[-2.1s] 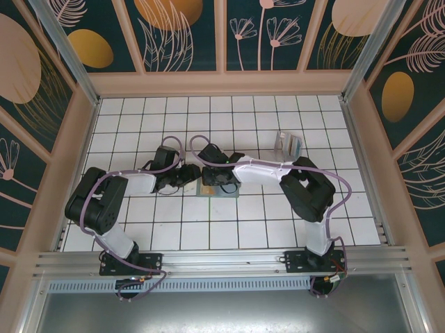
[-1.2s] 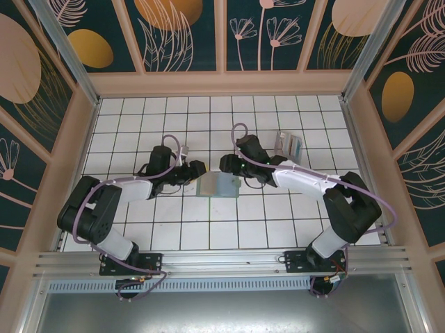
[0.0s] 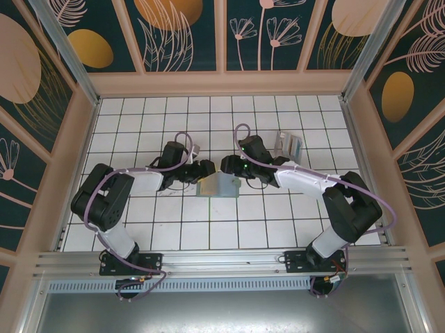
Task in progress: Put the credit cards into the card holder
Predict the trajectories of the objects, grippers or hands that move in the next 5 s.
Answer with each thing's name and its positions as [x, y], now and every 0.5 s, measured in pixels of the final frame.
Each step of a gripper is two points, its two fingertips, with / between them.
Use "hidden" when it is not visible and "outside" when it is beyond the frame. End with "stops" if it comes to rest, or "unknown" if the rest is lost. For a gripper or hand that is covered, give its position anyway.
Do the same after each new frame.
green card holder with clear sleeves: [218, 185] [218, 185] [218, 185] [218, 185] [210, 183] [201, 181] [197, 179] stops
orange credit card: [208, 185] [208, 185] [208, 185] [208, 185] [200, 182] [191, 180] [186, 180] stops
robot's left gripper: [209, 175]/[217, 170] [211, 175]/[216, 172] [213, 174]/[217, 172] [213, 174]/[213, 174] [207, 172]/[209, 171] [192, 170]/[200, 169] [178, 168]/[190, 166] [167, 176]/[179, 175] [160, 178]/[176, 176] [154, 160]/[178, 154] [154, 161]/[178, 156]
robot's right gripper: [224, 165]/[235, 168] [224, 167]/[234, 170] [227, 167]/[236, 170] [228, 167]/[236, 170] [229, 168]/[237, 170] [229, 166]/[236, 169] [230, 165]/[238, 167] [242, 151]/[253, 153] [276, 127]/[292, 133] [282, 139]/[299, 143] [283, 139]/[300, 142]

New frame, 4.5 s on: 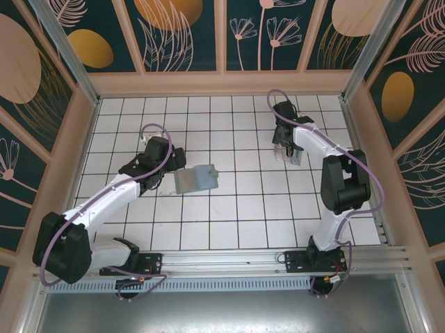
orange credit card: hidden hidden hidden hidden hidden hidden hidden [238, 151] [216, 166] [202, 176] [200, 178]
clear stand with cards: [288, 147] [288, 147] [289, 147] [291, 148] [295, 150] stops
robot's left gripper: [154, 160]/[178, 154] [154, 161]/[178, 156] [155, 160]/[178, 154] [155, 160]/[179, 155] [156, 162]/[180, 157] [157, 162]/[181, 157] [167, 164]/[189, 159] [165, 184]/[184, 176] [169, 183]/[180, 177] [171, 182]/[177, 179] [172, 181]/[176, 179]
robot's right gripper: [282, 139]/[298, 143] [283, 139]/[300, 142] [285, 141]/[302, 144] [290, 141]/[303, 143] [295, 139]/[301, 141] [296, 140]/[297, 140] [291, 131]/[291, 131] [226, 155]/[227, 155] [210, 170]/[210, 170] [207, 172]/[207, 172] [205, 173]/[205, 173]

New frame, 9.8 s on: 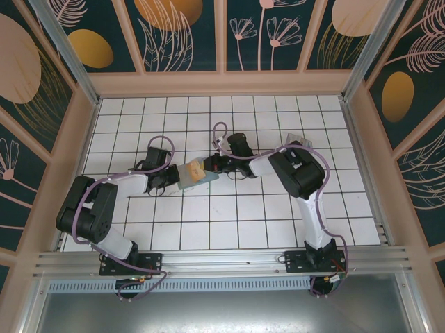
green card holder with clear sleeves: [197, 173] [198, 173] [198, 173] [199, 174] [199, 174] [200, 175] [200, 176] [202, 176] [202, 176] [203, 178] [204, 180]
robot's right gripper: [201, 167]/[201, 167] [200, 169]/[200, 169] [196, 169]/[198, 170] [194, 170]/[198, 170] [191, 170]/[199, 169] [190, 174]/[198, 172] [190, 175]/[198, 173] [191, 175]/[201, 173] [191, 176]/[200, 174] [191, 177]/[201, 175] [193, 180]/[203, 178]

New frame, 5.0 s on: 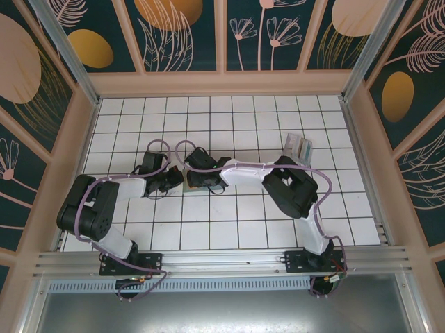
green card holder with clear sleeves: [204, 180] [203, 181] [203, 183] [202, 184] [202, 184] [201, 184] [207, 185] [213, 185] [214, 185] [223, 187] [223, 187]
orange credit card: [194, 178] [193, 179] [192, 181] [192, 181] [191, 181] [191, 182] [197, 181] [205, 180] [206, 181] [215, 183] [215, 183]
robot's left gripper: [182, 178]/[183, 178] [182, 178]/[183, 178] [183, 178]/[183, 178] [183, 178]/[183, 178] [180, 180]/[183, 178] [177, 182]/[182, 179] [177, 182]/[181, 180] [178, 182]/[185, 178] [179, 181]/[186, 177] [184, 182]/[192, 178] [190, 183]/[198, 180]
robot's right gripper: [193, 180]/[203, 178] [194, 180]/[200, 180] [194, 183]/[201, 182] [194, 185]/[201, 185] [202, 182]/[211, 181] [209, 182]/[219, 181] [221, 182]/[231, 180] [227, 176]/[237, 176] [234, 187]/[244, 186] [249, 181]/[258, 182] [243, 185]/[254, 189]

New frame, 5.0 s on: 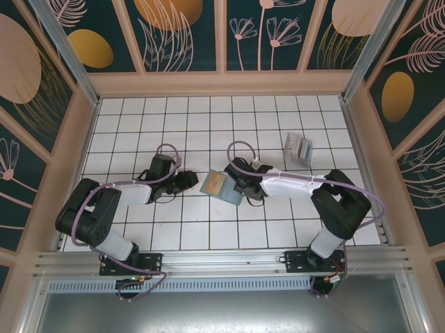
green card holder with clear sleeves: [223, 187] [224, 188] [228, 187] [232, 189] [232, 188] [227, 189] stops
orange credit card: [215, 183] [216, 184] [221, 186] [223, 188] [222, 189] [219, 190] [214, 191] stops
robot's left gripper: [190, 183]/[198, 180] [190, 183]/[197, 180] [191, 183]/[197, 180] [200, 180]/[207, 177] [213, 181]/[218, 179] [210, 184]/[215, 182] [203, 186]/[210, 184] [196, 188]/[205, 185] [207, 189]/[212, 186] [201, 181]/[209, 178] [202, 189]/[211, 185]
robot's right gripper: [243, 185]/[254, 189] [248, 190]/[256, 193] [256, 187]/[257, 187] [263, 187]/[263, 187] [252, 178]/[252, 178] [243, 178]/[243, 178] stops

